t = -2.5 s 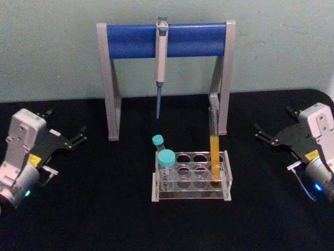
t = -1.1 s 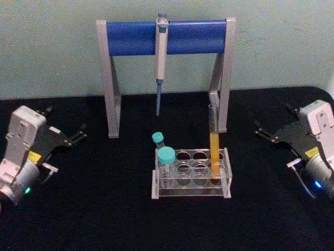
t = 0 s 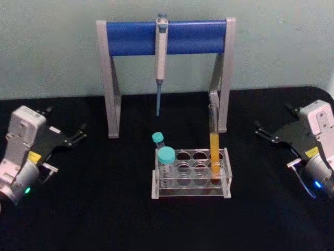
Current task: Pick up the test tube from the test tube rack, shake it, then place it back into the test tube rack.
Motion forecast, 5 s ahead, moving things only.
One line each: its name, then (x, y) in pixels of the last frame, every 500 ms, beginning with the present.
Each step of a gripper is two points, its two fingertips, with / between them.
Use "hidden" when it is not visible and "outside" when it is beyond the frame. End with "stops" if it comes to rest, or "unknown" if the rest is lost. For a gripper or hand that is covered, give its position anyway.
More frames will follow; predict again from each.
glass test tube with orange liquid: (214, 144) (214, 144) (214, 144) (214, 144) (214, 144) (214, 144) (214, 144) (215, 143) (216, 142) (217, 137) (222, 129)
robot's right gripper: (259, 129)/(289, 113) (255, 131)/(285, 115) (239, 143)/(266, 127) (224, 157)/(247, 141) (207, 150)/(229, 135) (199, 147)/(222, 131) (199, 147)/(221, 131) (203, 143)/(216, 134) (208, 141)/(214, 137) (209, 138)/(214, 134) (215, 132)/(221, 128)

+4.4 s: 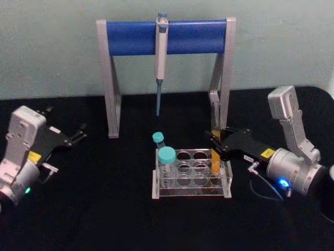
glass test tube with orange liquid: (216, 139) (221, 131) (224, 119) (215, 100) (203, 99) (213, 104) (211, 119) (198, 110) (208, 105) (212, 116) (199, 117)
robot's right gripper: (208, 138)/(214, 135) (214, 134)/(219, 130) (218, 118)/(223, 113) (207, 99)/(212, 94) (192, 99)/(198, 94) (210, 100)/(216, 95) (202, 119)/(208, 114) (189, 106)/(194, 101) (204, 100)/(210, 96) (215, 112)/(221, 108) (190, 122)/(195, 117)

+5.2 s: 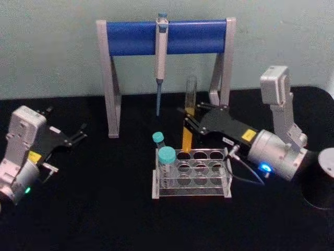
glass test tube with orange liquid: (189, 115) (203, 98) (209, 109) (216, 120) (213, 111) (211, 102) (209, 95) (210, 96) (210, 94) (214, 97) (222, 109)
robot's right gripper: (182, 116)/(187, 111) (196, 98)/(201, 94) (217, 103)/(223, 99) (209, 119)/(215, 114) (183, 113)/(189, 109) (189, 95)/(195, 91) (202, 92)/(208, 88) (202, 94)/(208, 90) (203, 94)/(209, 90) (205, 96)/(211, 92) (215, 109)/(221, 105)

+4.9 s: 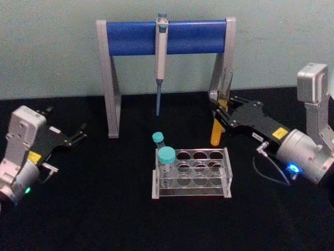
glass test tube with orange liquid: (221, 107) (225, 119) (222, 127) (220, 135) (218, 141) (217, 146) (217, 147) (217, 145) stops
robot's right gripper: (213, 106)/(219, 102) (217, 119)/(224, 115) (215, 124)/(221, 120) (213, 134)/(219, 130) (212, 139)/(218, 136) (211, 143)/(216, 139) (211, 143)/(217, 139) (204, 146)/(221, 135) (201, 149)/(225, 133) (217, 149)/(242, 133) (249, 148)/(279, 137)

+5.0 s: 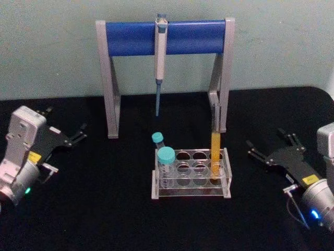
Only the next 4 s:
robot's right gripper: (249, 148)/(279, 137) (239, 162)/(267, 150) (235, 166)/(263, 153) stops

